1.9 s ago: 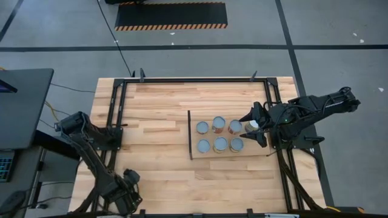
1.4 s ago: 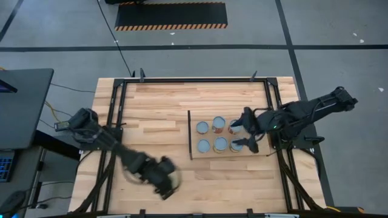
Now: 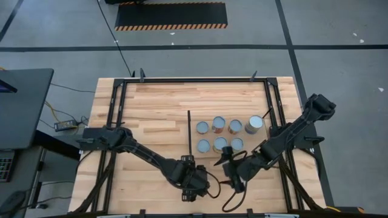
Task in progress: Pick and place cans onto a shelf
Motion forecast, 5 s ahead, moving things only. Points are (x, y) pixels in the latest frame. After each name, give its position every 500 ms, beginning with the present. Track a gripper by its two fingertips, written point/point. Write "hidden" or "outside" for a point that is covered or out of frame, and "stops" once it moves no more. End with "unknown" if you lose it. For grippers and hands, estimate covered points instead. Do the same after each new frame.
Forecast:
tall yellow-labelled can: hidden (190, 174) (190, 173) (205, 182) (208, 183) (211, 182) (222, 174) (238, 160) (255, 147) (255, 144) (253, 142)
robot's left gripper: (193, 172)/(193, 188) (179, 167)/(181, 184) (182, 172)/(184, 185) (196, 183)/(197, 196) (201, 180)/(202, 192) (205, 177)/(206, 189) (206, 176)/(207, 188) (202, 182)/(202, 196) (202, 181)/(203, 195) (204, 179)/(205, 193) (205, 178)/(205, 192)
robot's right gripper: (220, 182)/(215, 165) (204, 188)/(200, 170) (207, 188)/(203, 172) (212, 188)/(208, 171) (213, 193)/(208, 175) (211, 192)/(207, 174) (211, 190)/(208, 175) (235, 187)/(229, 171) (252, 154)/(251, 139) (253, 150)/(253, 136) (251, 147)/(252, 133)

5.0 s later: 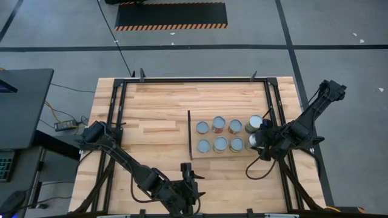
robot's right gripper: (251, 147)/(252, 133) (254, 150)/(255, 136) (257, 148)/(258, 135) (257, 148)/(259, 133) (257, 148)/(258, 134) (254, 158)/(253, 144) (256, 165)/(256, 151) (258, 155)/(259, 141) (259, 154)/(261, 140) stops

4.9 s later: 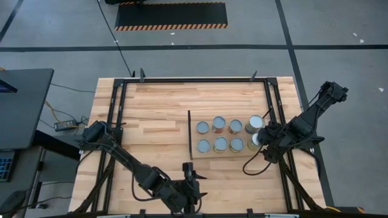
robot's left gripper: (207, 179)/(207, 193) (209, 179)/(209, 193) (218, 165)/(217, 174) (217, 178)/(217, 180) (192, 145)/(192, 147) (164, 116)/(164, 118) (163, 114)/(164, 115) (154, 114)/(155, 115) (152, 117)/(152, 118) (153, 119)/(153, 121) (153, 120)/(154, 122)
robot's right gripper: (260, 153)/(262, 139) (261, 152)/(263, 138) (241, 152)/(239, 136) (237, 159)/(232, 142) (232, 145)/(228, 131) (249, 115)/(249, 107) (242, 112)/(242, 106) (255, 114)/(254, 112) (257, 119)/(257, 119) (255, 114)/(255, 114) (249, 121)/(249, 120)

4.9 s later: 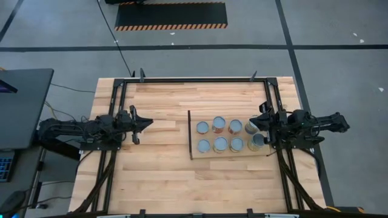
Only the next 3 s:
robot's left gripper: (153, 120)/(154, 122) (154, 127)/(154, 129) (152, 133)/(152, 135) stops

